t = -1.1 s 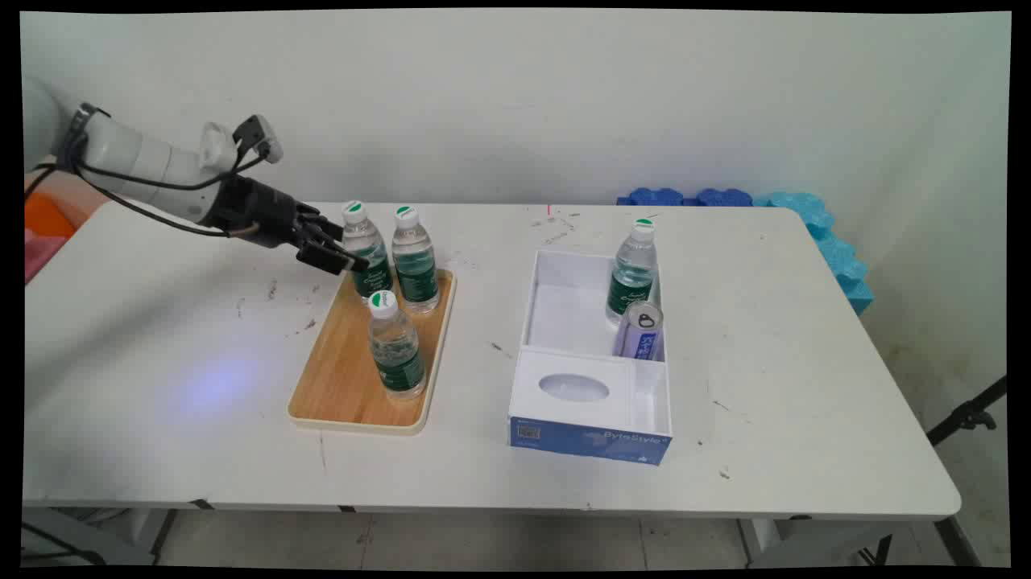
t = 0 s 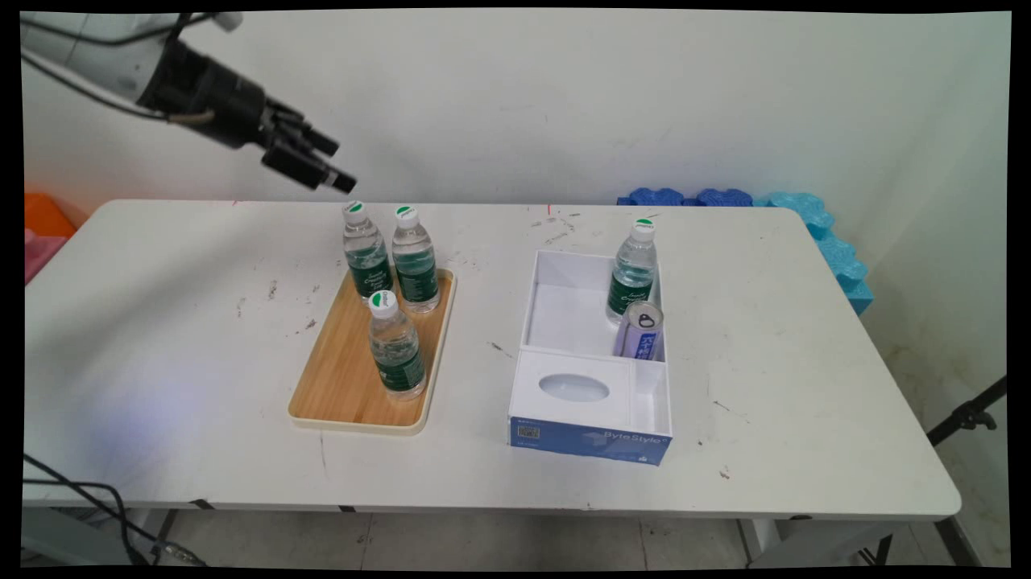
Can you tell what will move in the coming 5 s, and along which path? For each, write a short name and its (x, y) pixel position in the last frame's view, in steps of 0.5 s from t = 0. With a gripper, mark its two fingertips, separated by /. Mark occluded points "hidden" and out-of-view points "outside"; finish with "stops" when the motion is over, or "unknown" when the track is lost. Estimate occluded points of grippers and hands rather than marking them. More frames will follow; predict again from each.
clear water bottle with green label: (631, 277) (631, 277) (631, 277) (631, 277) (631, 277) (632, 277) (634, 277) (631, 253) (590, 198) (513, 179) (447, 220)
black robot gripper: (353, 187)/(337, 150) (449, 169)/(429, 128) (530, 199)/(509, 156) (585, 231)/(564, 188) (616, 253)/(596, 211) (645, 273)/(625, 234) (649, 275)/(633, 244) (646, 251)/(631, 223) (602, 194)/(588, 167) (520, 175)/(507, 147) (452, 218)/(443, 188)

